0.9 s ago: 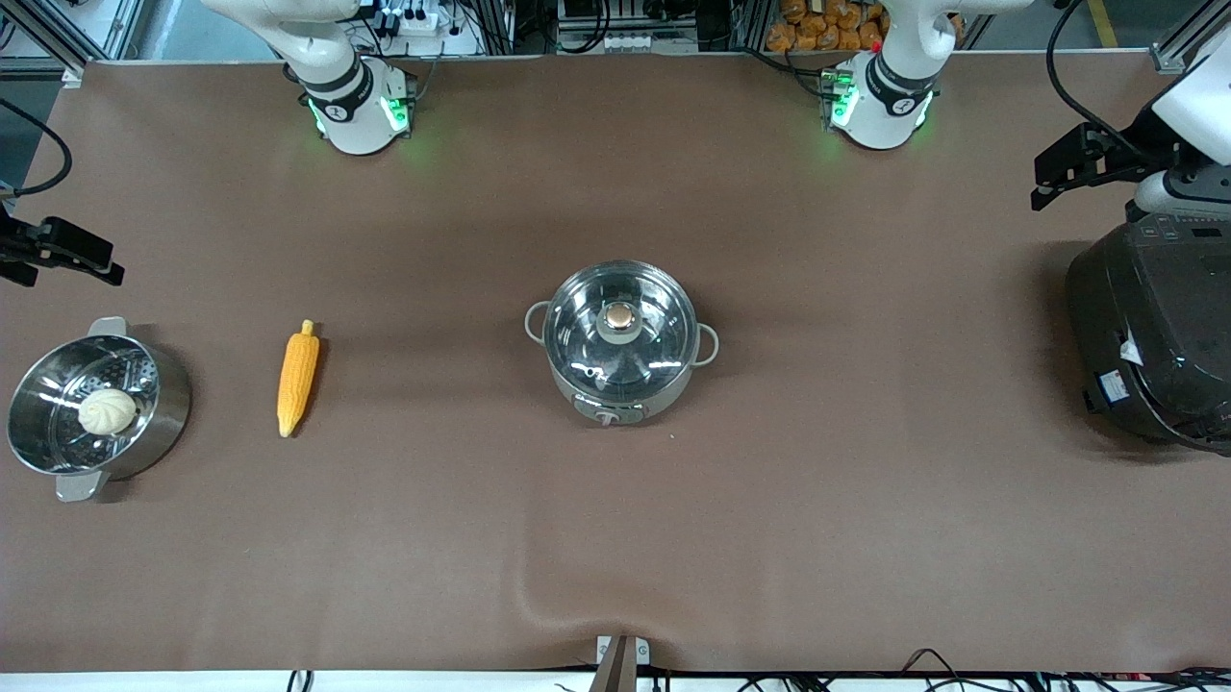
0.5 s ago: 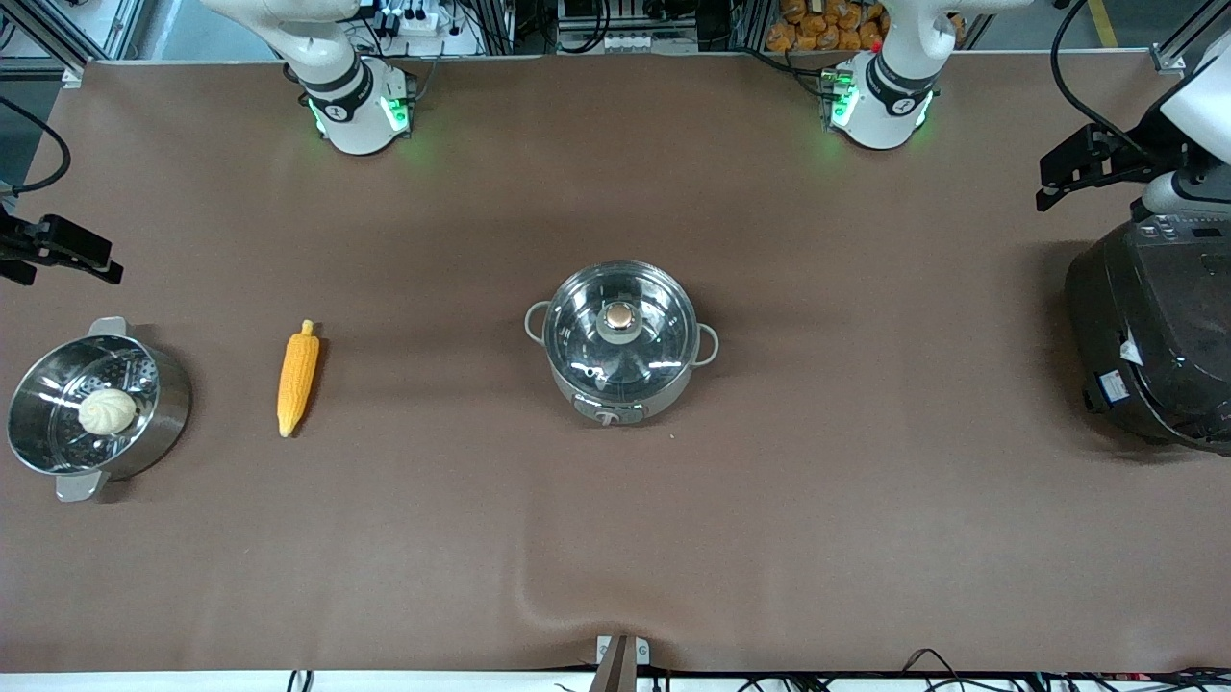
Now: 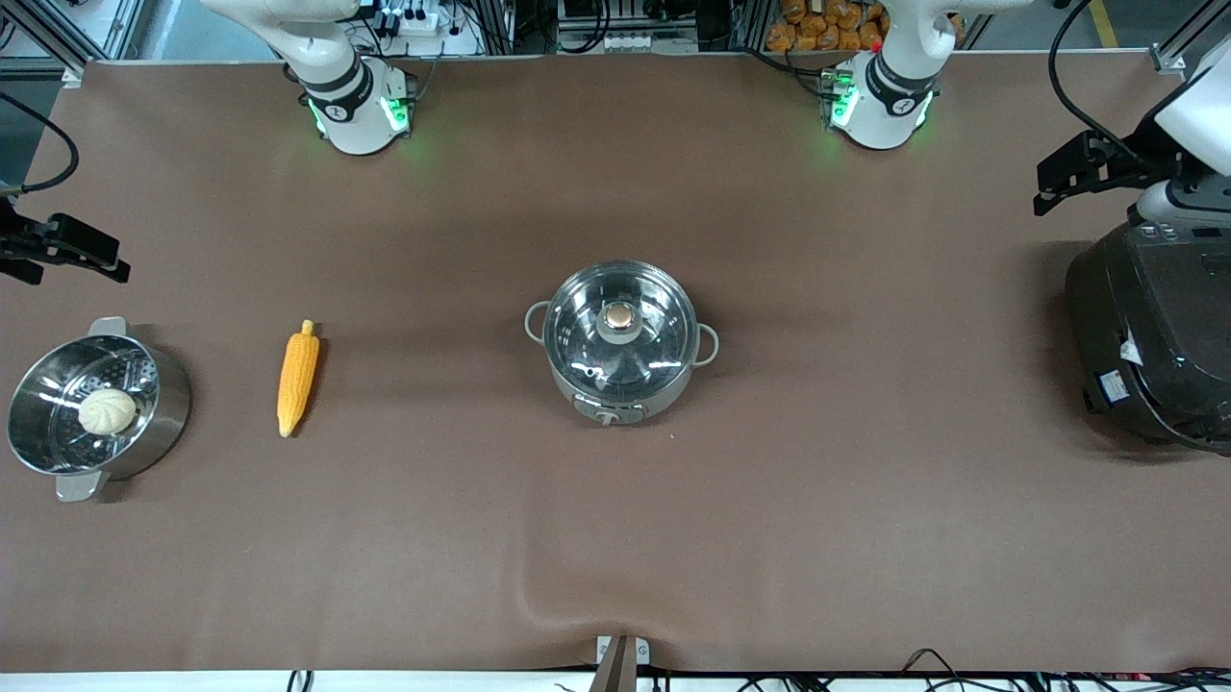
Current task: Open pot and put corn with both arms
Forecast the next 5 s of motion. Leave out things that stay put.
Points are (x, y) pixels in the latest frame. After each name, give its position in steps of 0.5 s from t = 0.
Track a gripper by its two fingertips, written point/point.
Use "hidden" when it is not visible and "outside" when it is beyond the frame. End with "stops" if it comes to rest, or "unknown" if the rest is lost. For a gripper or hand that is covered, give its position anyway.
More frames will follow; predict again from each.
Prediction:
glass pot lid with knob: (619, 327) (619, 327) (619, 327) (619, 327) (619, 327) (619, 327) (619, 327) (619, 327) (619, 327) (619, 327) (664, 337)
robot's left gripper: (1039, 210)/(1125, 218) (1028, 221)/(1113, 230) (939, 247)/(1015, 247) (758, 279)/(827, 274) (634, 295)/(696, 288) (596, 326)/(652, 317) (588, 326)/(645, 317) (588, 326)/(644, 318) (591, 327)/(640, 318) (600, 324)/(629, 317) (626, 322)/(657, 313)
robot's right gripper: (46, 278)/(125, 275) (53, 275)/(132, 274) (62, 290)/(139, 290) (118, 337)/(188, 337) (209, 372)/(266, 372) (257, 385)/(307, 384) (269, 375)/(316, 373) (287, 375)/(310, 374) (271, 381)/(291, 379) (293, 389)/(314, 386) (295, 383)/(317, 380)

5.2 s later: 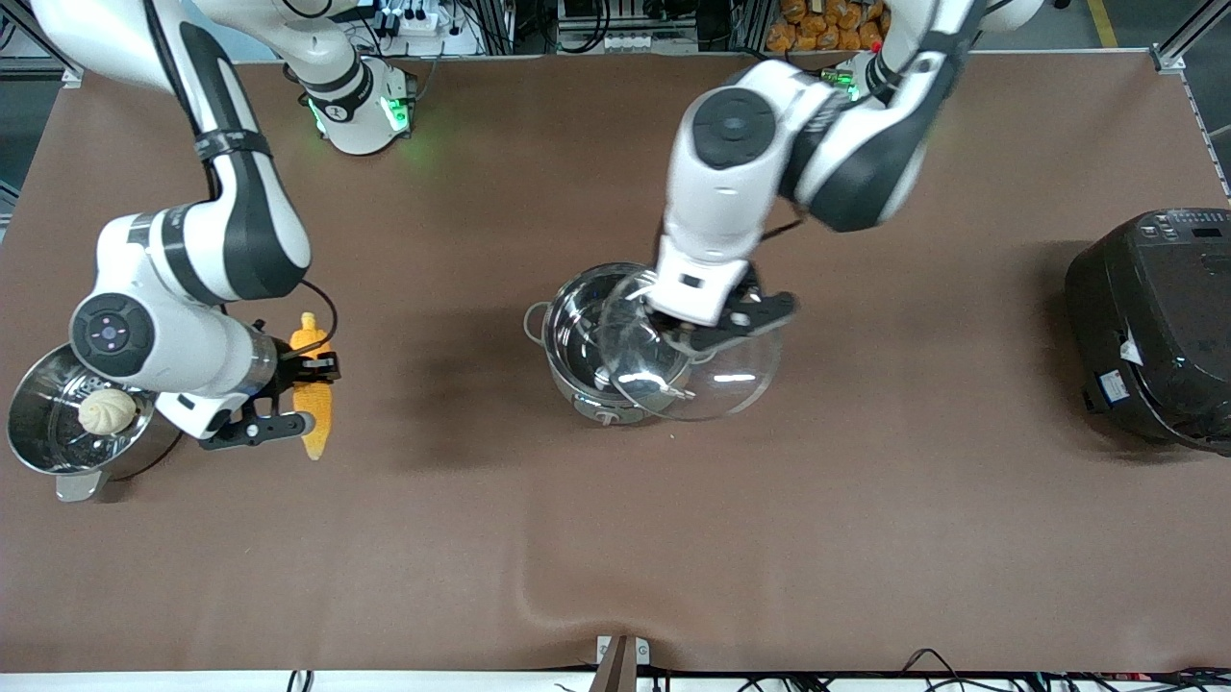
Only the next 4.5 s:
yellow corn cob: (312, 384) (458, 353) (558, 336) (600, 338) (615, 338) stops
glass pot lid with knob: (689, 342) (852, 391) (903, 404) (893, 398) (886, 398) (881, 400) stops
robot's left gripper: (673, 334)/(705, 321) (852, 400)/(880, 380) (932, 423)/(958, 404) (895, 401)/(919, 386) (883, 404)/(904, 389) (875, 406)/(897, 392) (876, 415)/(917, 387) (937, 363)/(992, 339) (1017, 273)/(1095, 269) (1054, 206)/(1141, 208)
robot's right gripper: (307, 381)/(329, 377) (445, 347)/(468, 344) (603, 318)/(623, 317) (593, 331)/(634, 331) (510, 358)/(569, 365) (271, 361)/(340, 365) (80, 293)/(156, 295) (42, 275)/(120, 273) stops

